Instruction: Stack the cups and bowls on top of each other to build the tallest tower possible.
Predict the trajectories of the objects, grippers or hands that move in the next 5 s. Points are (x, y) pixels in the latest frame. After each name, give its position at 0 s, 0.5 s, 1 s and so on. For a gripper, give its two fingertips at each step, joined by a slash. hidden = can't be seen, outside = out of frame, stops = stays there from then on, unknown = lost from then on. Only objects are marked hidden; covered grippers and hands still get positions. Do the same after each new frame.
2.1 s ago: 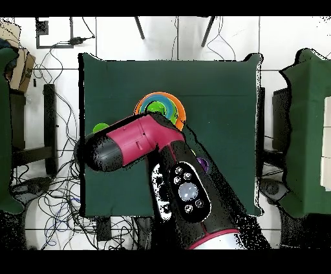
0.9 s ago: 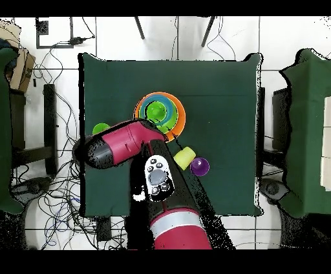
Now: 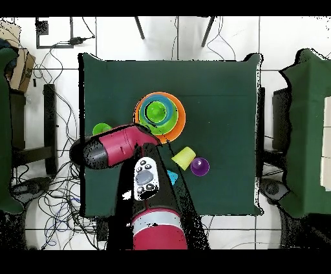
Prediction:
green plastic cup: (102, 132) (102, 132) (102, 132) (102, 132) (102, 132) (102, 132) (103, 132) (105, 131) (108, 128) (106, 130) (104, 130)
gripper: (118, 139)/(128, 142) (116, 139)/(125, 142) (118, 134)/(127, 138) (118, 132)/(127, 136) (113, 132)/(123, 136) (109, 132)/(118, 136) (110, 130)/(119, 134) (112, 129)/(120, 132) (118, 130)/(118, 130) (118, 130)/(118, 130) (113, 128)/(122, 132)

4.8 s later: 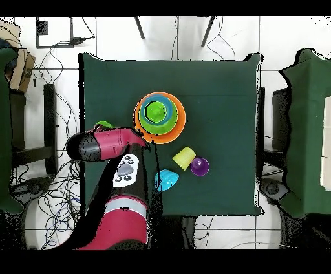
green plastic cup: (104, 130) (104, 130) (104, 130) (105, 130) (105, 130) (104, 129) (97, 129) (96, 129) (106, 125) (113, 124) (111, 118)
gripper: (116, 129)/(120, 131) (113, 128)/(122, 132) (111, 128)/(120, 133) (111, 130)/(117, 132) (114, 130)/(114, 130) (113, 130)/(113, 130) (108, 129)/(108, 129) (106, 132)/(106, 132) (119, 129)/(119, 129) (129, 129)/(129, 129) (127, 127)/(127, 127)

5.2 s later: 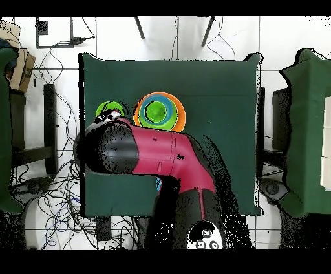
green plastic cup: (110, 115) (118, 105) (129, 99) (136, 97) (139, 93) (143, 91) (145, 90) (145, 90) (144, 93) (145, 91) (147, 91)
gripper: (127, 121)/(127, 121) (137, 110)/(137, 110) (148, 105)/(148, 105) (154, 102)/(154, 102) (156, 98)/(156, 98) (159, 96)/(159, 96) (163, 95)/(163, 95) (162, 95)/(162, 95) (160, 98)/(160, 98) (163, 96)/(163, 96) (164, 96)/(164, 96)

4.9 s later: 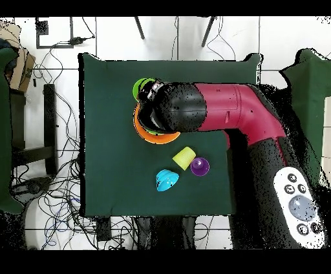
green plastic cup: (146, 91) (151, 93) (156, 93) (154, 95) (153, 97) (151, 97) (150, 96) (153, 91) (154, 89) stops
gripper: (164, 96)/(164, 96) (170, 97)/(170, 97) (174, 98)/(174, 98) (169, 100)/(169, 100) (169, 102)/(169, 102) (167, 101)/(167, 101) (167, 98)/(167, 98) (169, 93)/(169, 93) (171, 93)/(171, 93) stops

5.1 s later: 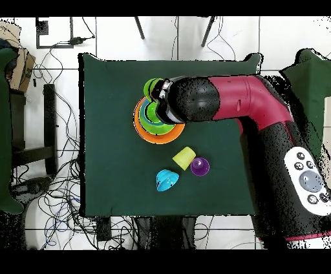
green plastic cup: (156, 90) (156, 91) (157, 92) (158, 92) (158, 92) (158, 93) (157, 94) (157, 96) (156, 99) (156, 103) (153, 105)
gripper: (172, 94)/(172, 94) (172, 94)/(172, 94) (174, 95)/(174, 95) (174, 95)/(174, 95) (174, 95)/(174, 95) (174, 95)/(174, 95) (174, 97)/(174, 97) (174, 99)/(174, 99) (173, 102)/(173, 102) (169, 107)/(169, 107) (166, 108)/(166, 108)

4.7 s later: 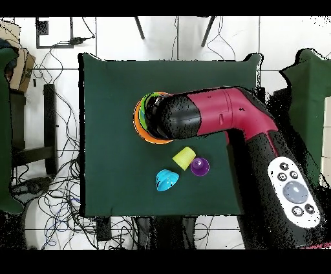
green plastic cup: (155, 104) (152, 105) (152, 106) (152, 107) (154, 107) (156, 107) (157, 107) (157, 107) (157, 107) (157, 105) (160, 94)
green plastic cup: hidden hidden hidden hidden hidden (156, 111) (156, 111) (156, 111) (156, 111) (156, 110) (160, 98)
translucent blue bowl: (157, 110) (157, 110) (157, 110) (157, 110) (157, 110) (157, 110) (157, 110) (157, 110) (157, 110) (157, 109) (159, 102)
gripper: (169, 107)/(169, 107) (166, 108)/(166, 108) (166, 108)/(166, 108) (165, 109)/(165, 109) (166, 109)/(166, 109) (169, 109)/(169, 109) (171, 109)/(171, 109) (172, 109)/(172, 109) (172, 109)/(172, 109) (171, 107)/(171, 107) (164, 104)/(176, 108)

